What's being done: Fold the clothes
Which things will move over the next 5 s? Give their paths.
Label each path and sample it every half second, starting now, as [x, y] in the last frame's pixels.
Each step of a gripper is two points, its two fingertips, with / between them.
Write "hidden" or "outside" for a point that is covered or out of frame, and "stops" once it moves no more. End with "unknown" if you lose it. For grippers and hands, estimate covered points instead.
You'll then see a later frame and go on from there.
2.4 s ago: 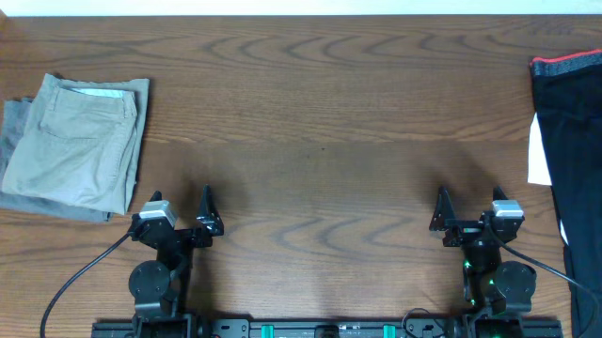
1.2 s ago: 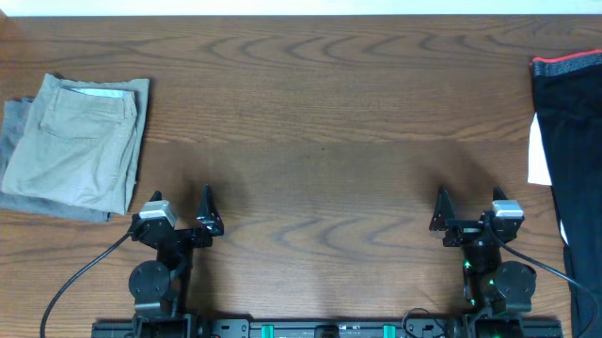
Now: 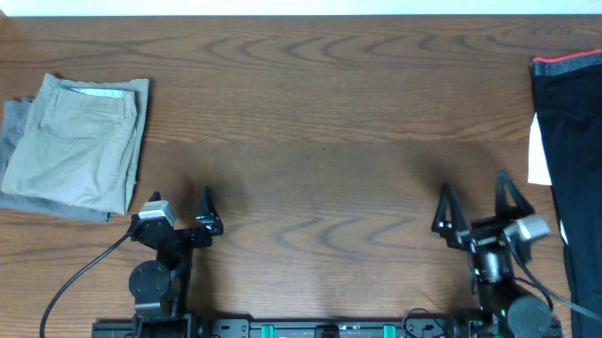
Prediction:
robot's right gripper: [449, 183]/[500, 170] [475, 117]/[542, 113] [512, 55]/[570, 60] [526, 62]/[580, 55] [517, 74]/[564, 63] [530, 81]/[575, 72] [536, 79]/[567, 73] [544, 77]/[544, 77] [541, 76]/[541, 76] [548, 37]/[548, 37] [574, 25]/[574, 25]

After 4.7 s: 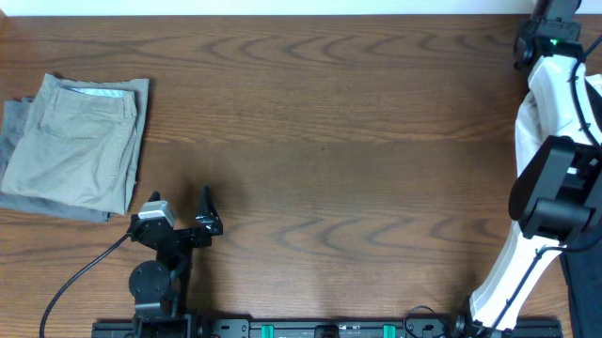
black leggings with red-trimmed waistband: [578, 165] [574, 160] [502, 148] [426, 149] [373, 160] [341, 169] [329, 170] [320, 171] stops
robot's right gripper: [562, 31]/[562, 31] [556, 9]/[556, 9] outside [282, 54]/[282, 54] [208, 122]/[208, 122] [175, 162]/[196, 154] [220, 123]/[251, 115] [396, 128]/[435, 134] [468, 164]/[488, 172] [483, 190]/[483, 190] [485, 185]/[485, 185]

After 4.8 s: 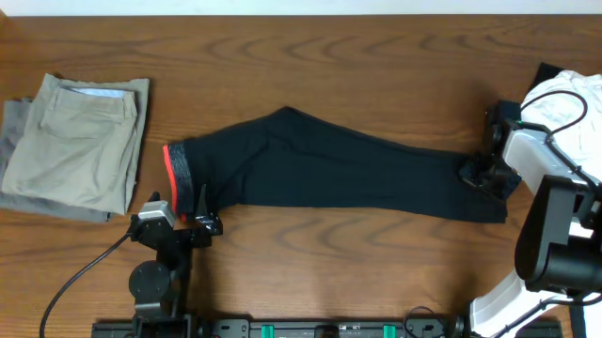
black leggings with red-trimmed waistband: [320, 171] [329, 166] [335, 164] stops
robot's right gripper: [481, 192]/[481, 192] [495, 172]/[495, 172] [499, 165]/[512, 172] [534, 139]/[534, 139] [544, 154]/[544, 154] [554, 147]/[554, 147] [578, 158]/[578, 158] [577, 118]/[600, 135] [545, 126]/[579, 152] [512, 151]/[550, 164] [509, 149]/[545, 158]

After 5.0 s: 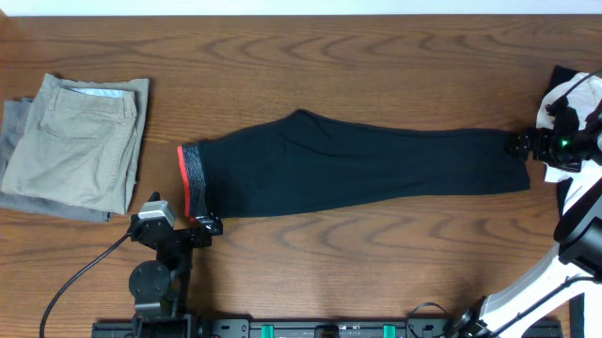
black leggings with red-trimmed waistband: [335, 164] [335, 164] [335, 164] [335, 164] [335, 164] [335, 164] [335, 164] [335, 164] [345, 166] stops
robot's right gripper: [509, 149]/[545, 158] [504, 152]/[538, 159] [505, 151]/[528, 158] [509, 158]/[527, 166] [510, 159]/[527, 166] [512, 161]/[526, 167] [513, 164]/[517, 166] [514, 164]/[514, 164] [534, 169]/[534, 169] [514, 161]/[514, 161] [527, 160]/[527, 160]

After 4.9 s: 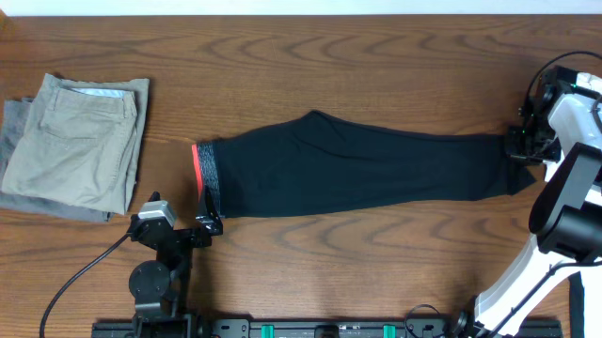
black leggings with red-trimmed waistband: [348, 167] [345, 167] [341, 167] [333, 167] stops
robot's right gripper: [523, 162]/[523, 162] [526, 154]/[526, 154] [489, 152]/[489, 152] [454, 154]/[454, 154] [429, 163]/[436, 163] [425, 150]/[454, 150] [472, 146]/[505, 153] [486, 156]/[506, 167] [471, 168]/[488, 177] [462, 171]/[472, 177] [473, 175]/[473, 175]

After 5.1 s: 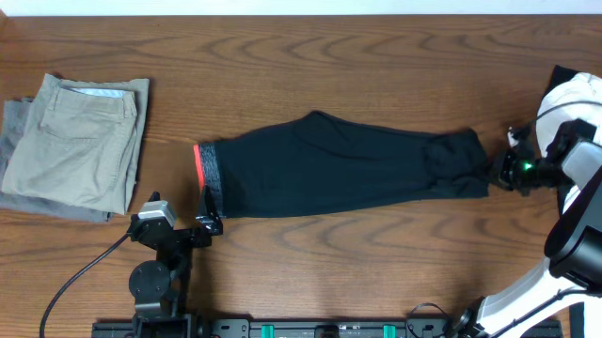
black leggings with red-trimmed waistband: [332, 167] [330, 166] [319, 167] [315, 167] [311, 167] [307, 167] stops
robot's right gripper: [478, 170]/[478, 170] [460, 154]/[460, 154] [422, 154]/[422, 154] [402, 157]/[402, 157] [382, 156]/[382, 156] [359, 163]/[359, 163] [348, 168]/[349, 168] [332, 171]/[336, 170] [325, 169]/[345, 166] [349, 167]/[349, 167] [333, 193]/[333, 193]

